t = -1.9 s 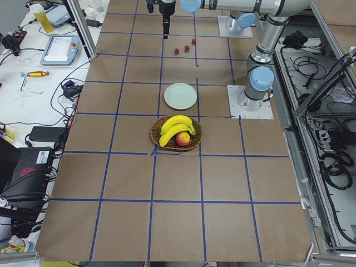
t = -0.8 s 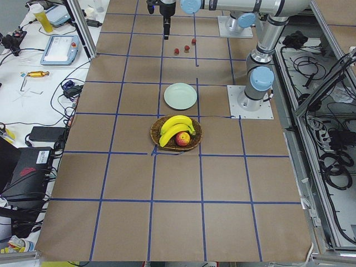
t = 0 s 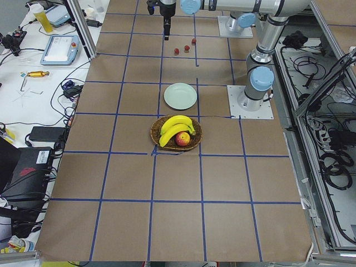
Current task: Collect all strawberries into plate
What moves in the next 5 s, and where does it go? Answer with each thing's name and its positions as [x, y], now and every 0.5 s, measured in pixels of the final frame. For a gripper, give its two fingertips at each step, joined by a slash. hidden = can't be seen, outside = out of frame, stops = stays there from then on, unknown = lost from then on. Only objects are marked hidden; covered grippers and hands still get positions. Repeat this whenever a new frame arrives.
red strawberry: [194, 41] [194, 41] [194, 41] [194, 42] [194, 42] [192, 42] [186, 43] [180, 43] [177, 51] [176, 65] [177, 75]
robot's right gripper: outside outside [177, 16]/[177, 7] [186, 40]/[185, 32] [193, 46]/[191, 38] [195, 46]/[193, 39] [192, 44]/[191, 41] [180, 42]/[180, 40] [175, 56]/[175, 53] [175, 68]/[175, 65] [178, 65]/[178, 57]

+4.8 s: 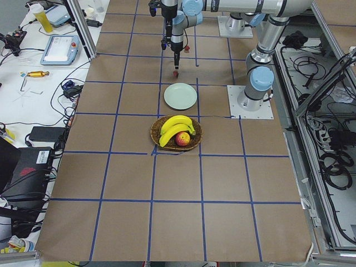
red strawberry: hidden [176, 51] [176, 51] [176, 51] [176, 52] [176, 56] [176, 62] [176, 66] stops
robot's right gripper: [177, 69]/[177, 64] [179, 55]/[179, 46] [178, 53]/[177, 45] [178, 54]/[177, 47] [177, 54]/[176, 50] [173, 58]/[174, 56] [176, 66]/[177, 63] [180, 56]/[180, 48] [185, 50]/[184, 41] [187, 52]/[187, 44] [187, 51]/[186, 48]

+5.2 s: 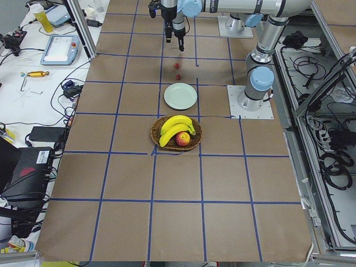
red strawberry: [182, 48] [179, 55] [177, 60] [177, 60] [177, 60] [177, 60] [177, 60] [177, 60] [177, 60] hidden hidden
robot's left gripper: [169, 43]/[168, 33] [168, 43]/[168, 32] [168, 43]/[168, 32] [168, 43]/[167, 32] [167, 42]/[167, 31] [168, 43]/[167, 32] [168, 44]/[167, 33] [168, 45]/[167, 35] [171, 65]/[171, 55] [177, 81]/[177, 72] [177, 82]/[178, 77]
robot's right gripper: [182, 52]/[182, 49] [177, 60]/[178, 58] [175, 56]/[176, 49] [173, 37]/[174, 29] [172, 26]/[173, 17] [167, 5]/outside outside outside stops

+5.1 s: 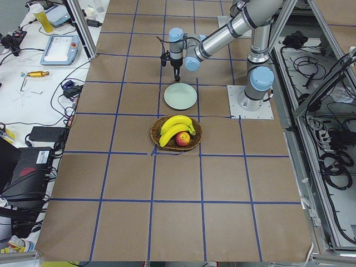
red strawberry: [178, 78] [182, 84] [186, 89] [191, 94] stops
red strawberry: hidden hidden hidden [177, 67] [177, 67] [176, 68] [174, 69] [175, 76] [177, 86] [180, 96] [181, 97]
robot's left gripper: [177, 81]/[177, 77] [173, 79]/[174, 76] [179, 89]/[181, 85] [174, 80]/[175, 71] [174, 72]/[174, 63] [175, 72]/[175, 65] [173, 70]/[174, 67] [175, 85]/[176, 82] [176, 91]/[178, 84] [174, 72]/[174, 63] [176, 64]/[176, 56]

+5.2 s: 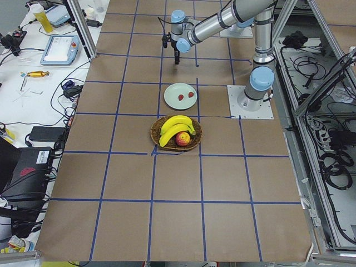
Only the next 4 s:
red strawberry: [177, 61] [175, 61] [176, 71] [179, 88] [181, 90] [184, 91] stops
robot's left gripper: [177, 65]/[177, 57] [177, 63]/[177, 60] [172, 73]/[173, 70] [179, 90]/[180, 87] [174, 80]/[175, 71] [162, 49]/[163, 39] [162, 44]/[162, 33] stops

